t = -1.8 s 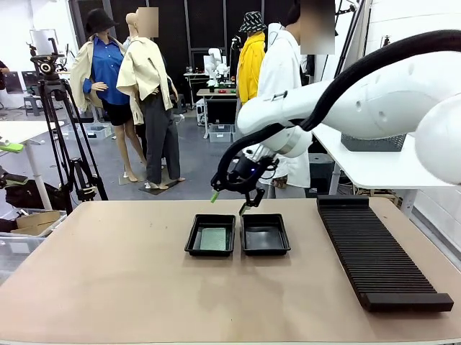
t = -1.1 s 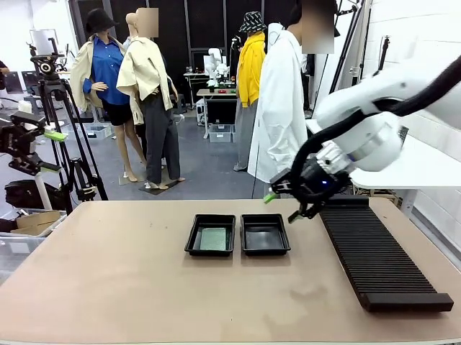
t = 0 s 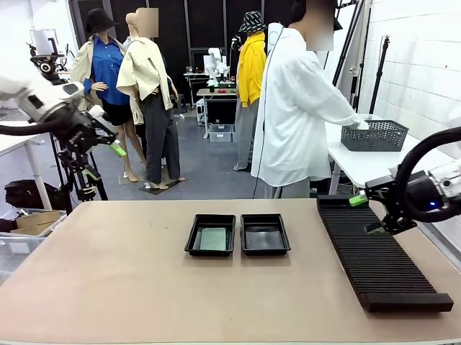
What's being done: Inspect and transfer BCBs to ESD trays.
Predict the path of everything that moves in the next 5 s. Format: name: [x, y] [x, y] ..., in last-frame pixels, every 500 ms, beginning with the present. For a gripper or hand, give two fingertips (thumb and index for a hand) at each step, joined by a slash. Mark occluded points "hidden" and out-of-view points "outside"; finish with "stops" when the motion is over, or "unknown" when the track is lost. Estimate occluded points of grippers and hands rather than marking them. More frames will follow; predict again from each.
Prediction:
green circuit board: hidden hidden hidden hidden [385, 88] [384, 88] [381, 89] [379, 89] [380, 88] [381, 86] [360, 106]
hand on the right: [362, 132]/[368, 137] [365, 134]/[372, 139] [377, 130]/[383, 134] [384, 101]/[391, 104] [387, 85]/[393, 88] [383, 87]/[389, 91] [380, 86]/[386, 91] [378, 86]/[384, 92] [377, 87]/[385, 92] [376, 89]/[382, 93] [358, 102]/[363, 107]
robot's left gripper: [120, 156]/[98, 177] [149, 172]/[122, 187] [172, 186]/[143, 197] [193, 192]/[164, 203] [200, 213]/[171, 221] [197, 224]/[168, 229] [199, 226]/[171, 229] [200, 225]/[173, 228] [202, 228]/[176, 230] [201, 231]/[179, 233] [195, 236]/[185, 237]
robot's right gripper: [364, 230]/[349, 204] [380, 227]/[367, 199] [376, 227]/[363, 200] stops

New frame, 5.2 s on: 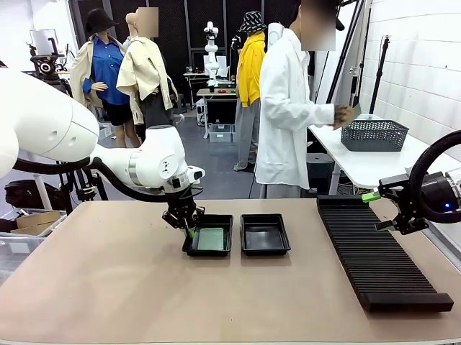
black plastic tray: [208, 235] [208, 235] [208, 236] [207, 236] [207, 236] [207, 236] [207, 236] [207, 236] [207, 236] [206, 236] [197, 237]
green circuit board: [210, 239] [210, 240] [210, 240] [210, 240] [210, 240] [210, 240] [210, 240] [210, 240] [210, 240] [208, 240] [199, 241]
green circuit board: [350, 116] [356, 161] [361, 206] [364, 227] stops
hand on the right: [349, 109]/[354, 114] [353, 152]/[359, 158] [356, 196]/[364, 203] [361, 217]/[371, 227] [359, 176]/[368, 184] [340, 134]/[344, 139] [287, 183]/[284, 188] [291, 181]/[288, 187] [298, 182]/[295, 187] [304, 185]/[300, 190] [305, 188]/[301, 193]
hand on the left: outside outside [323, 147]/[327, 153] [324, 147]/[328, 155] [320, 148]/[325, 154] [315, 150]/[320, 154] [308, 152]/[313, 157] outside outside outside outside
robot's left gripper: [192, 237]/[188, 237] [191, 237]/[190, 237] [191, 237]/[190, 237] [191, 237]/[190, 237] [191, 237]/[190, 237] [191, 237]/[190, 237] [191, 237]/[190, 237] [191, 237]/[190, 237] [191, 237]/[190, 237] [191, 237]/[190, 237] [180, 236]/[180, 236]
robot's right gripper: [376, 227]/[363, 200] [376, 227]/[363, 200] [378, 226]/[365, 199] [402, 240]/[387, 210] [397, 243]/[383, 212] [397, 242]/[383, 212] [397, 242]/[383, 212] [392, 229]/[381, 199] [387, 219]/[382, 189] [381, 214]/[378, 184] [382, 215]/[378, 184]

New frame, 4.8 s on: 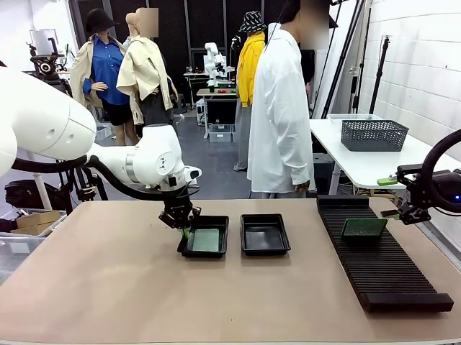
black plastic tray: [204, 236] [186, 238] [165, 243] [136, 245] [106, 247] [90, 246] [80, 246] [76, 249] [75, 250] [75, 252] [75, 254]
green circuit board: [206, 241] [188, 242] [169, 248] [142, 251] [113, 252] [98, 251] [88, 251] [84, 254] stops
robot's left gripper: [187, 237]/[186, 237] [170, 237]/[169, 237] [149, 242]/[148, 242] [117, 243]/[117, 243] [87, 245]/[86, 246] [66, 246]/[65, 247] [61, 243]/[60, 243] [56, 248]/[55, 248] [55, 249]/[55, 249] [60, 249]/[51, 251] [63, 237]/[40, 242]

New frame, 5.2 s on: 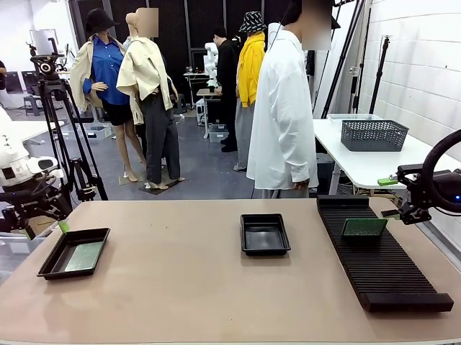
robot's left gripper: [64, 233]/[35, 239] [63, 231]/[32, 238] [63, 231]/[32, 238] [63, 231]/[32, 238] [63, 231]/[32, 238] [63, 231]/[32, 238] [63, 231]/[32, 238] [65, 229]/[33, 237] [69, 218]/[42, 228] [73, 212]/[54, 227] [71, 205]/[58, 227]

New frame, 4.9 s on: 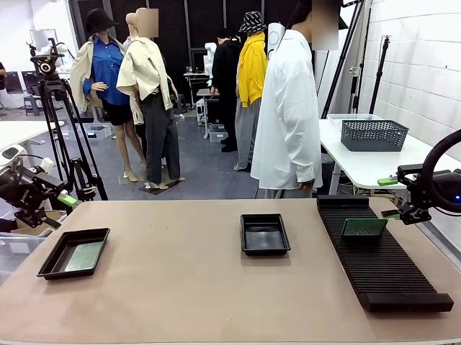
robot's right gripper: [382, 214]/[379, 184] [382, 214]/[379, 184] [382, 214]/[379, 184] [382, 214]/[379, 184] [384, 205]/[376, 177] [385, 191]/[368, 173] [383, 187]/[364, 179] [389, 187]/[374, 186] [384, 183]/[375, 191] [368, 188]/[367, 202] [368, 190]/[375, 205]

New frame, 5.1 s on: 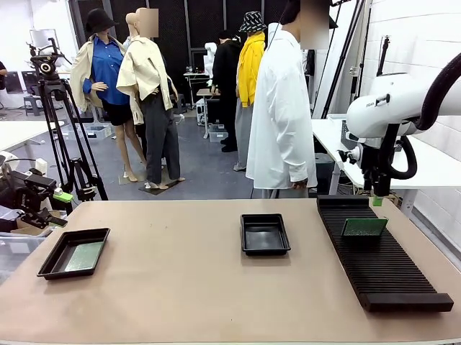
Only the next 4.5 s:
robot's right gripper: [368, 191]/[377, 205] [366, 196]/[377, 211] [365, 196]/[375, 210] [364, 196]/[375, 211] [361, 204]/[372, 219] [357, 213]/[367, 228] [358, 215]/[368, 231] [359, 215]/[367, 227] [361, 218]/[367, 227] [362, 222]/[365, 226]

